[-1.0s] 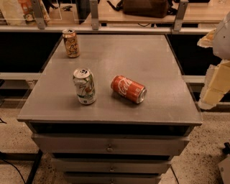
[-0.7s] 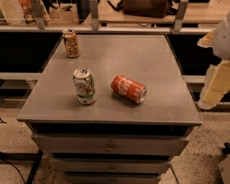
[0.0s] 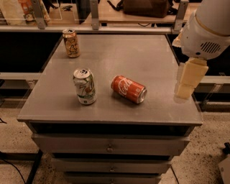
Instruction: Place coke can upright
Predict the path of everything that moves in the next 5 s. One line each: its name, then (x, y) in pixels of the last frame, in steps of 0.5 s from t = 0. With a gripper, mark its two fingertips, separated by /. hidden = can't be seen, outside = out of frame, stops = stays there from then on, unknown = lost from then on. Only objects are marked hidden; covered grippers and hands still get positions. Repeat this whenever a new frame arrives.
red coke can: (129, 89) (129, 89) (129, 89) (129, 89) (129, 89) (129, 89) (129, 89) (129, 89) (129, 89) (133, 88) (135, 87)
robot gripper: (180, 100)/(174, 44) (150, 99)/(149, 45) (125, 100)/(126, 47) (118, 98)/(123, 50) (110, 97)/(119, 52) (110, 95)/(121, 53) (109, 95)/(125, 57) (108, 96)/(129, 61) (110, 98)/(134, 67) (115, 98)/(135, 69) (118, 95)/(134, 73)

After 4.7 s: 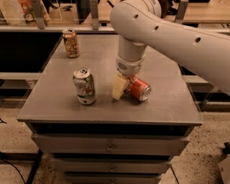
red coke can: (135, 87) (135, 86) (136, 80) (138, 72) (138, 69) (143, 66) (148, 64) (153, 64) (154, 65) stops
robot gripper: (116, 98)/(135, 70) (120, 93)/(133, 75) (122, 86)/(133, 71) (123, 77)/(134, 62) (123, 74)/(134, 60) (128, 69)/(137, 55) (133, 66)/(141, 51) (139, 65)/(143, 52) (141, 65)/(144, 52) (141, 64)/(145, 52) (143, 63)/(147, 52)

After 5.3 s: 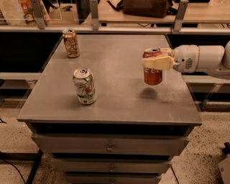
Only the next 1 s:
red coke can: (153, 67) (156, 68) (158, 70)
robot gripper: (144, 63)/(148, 52) (148, 65)/(152, 53) (150, 70)/(156, 55)

